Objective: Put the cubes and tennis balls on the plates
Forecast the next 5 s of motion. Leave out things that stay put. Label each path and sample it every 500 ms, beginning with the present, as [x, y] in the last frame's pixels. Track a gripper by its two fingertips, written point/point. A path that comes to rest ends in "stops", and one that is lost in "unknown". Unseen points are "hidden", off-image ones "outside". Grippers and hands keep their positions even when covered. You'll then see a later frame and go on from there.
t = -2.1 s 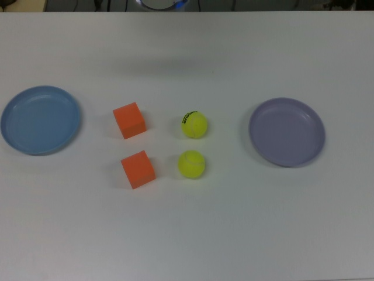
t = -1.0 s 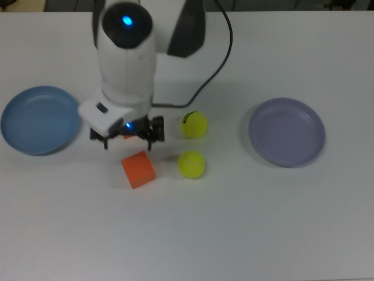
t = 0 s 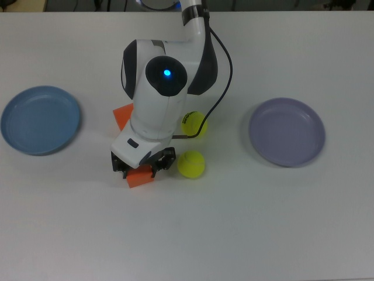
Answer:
orange cube: [138, 170] [117, 154] [47, 124] [37, 131] stops
orange cube: [129, 121] [129, 121] [129, 121] [129, 121] [129, 121] [129, 121] [129, 121] [128, 121] [111, 113] [58, 80] [43, 83]
black two-finger gripper: [124, 178]/[153, 177] [102, 160]/[130, 162] [28, 123]/[60, 130] [10, 112]/[52, 122] [40, 99]/[83, 107] [94, 96]/[135, 100] [115, 115]/[151, 118] [116, 122]/[146, 123] [97, 111]/[127, 114] [41, 78]/[74, 83] [17, 69]/[56, 75]

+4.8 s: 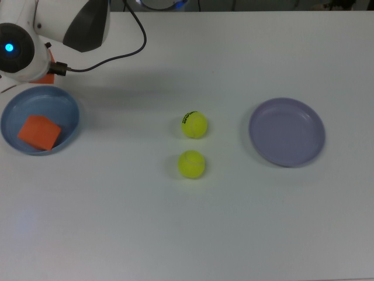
orange cube: [39, 66] [49, 105] [49, 100] stops
yellow tennis ball: [192, 164] [192, 164] [192, 164] [192, 164] [188, 165] [192, 163] [206, 162] [253, 145] [281, 131] [264, 126] [262, 123]
black two-finger gripper: [20, 67]/[54, 71] [13, 71]/[58, 81] [47, 81]/[93, 88] [137, 138]/[181, 139] [160, 159]/[198, 158] [175, 166]/[207, 163] [191, 167]/[220, 161] [239, 150]/[267, 142] [272, 132]/[302, 123] [253, 107]/[292, 102] [190, 79]/[235, 76]

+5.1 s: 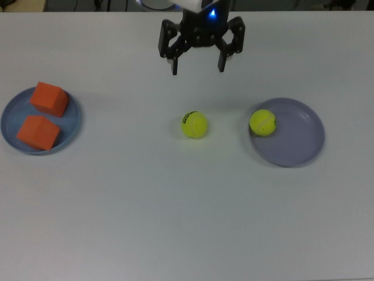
yellow tennis ball with black logo: [194, 125] [194, 125] [194, 125] [195, 125] [203, 129] [238, 131] [289, 124] [296, 130] [293, 128] [290, 124] [290, 124]
black two-finger gripper: [175, 74]/[221, 71] [168, 66]/[206, 60] [171, 102]/[206, 94] [174, 128]/[206, 119] [191, 135]/[215, 126] [224, 137]/[250, 124] [276, 131]/[301, 117] [276, 132]/[307, 119] [224, 91]/[265, 83] [147, 28]/[199, 25] [109, 6]/[164, 8]

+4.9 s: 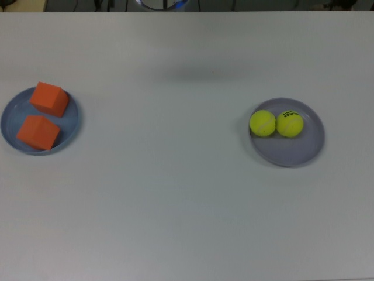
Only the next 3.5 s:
black two-finger gripper: [111, 7]/[165, 9] [104, 2]/[160, 5] outside outside outside outside outside outside

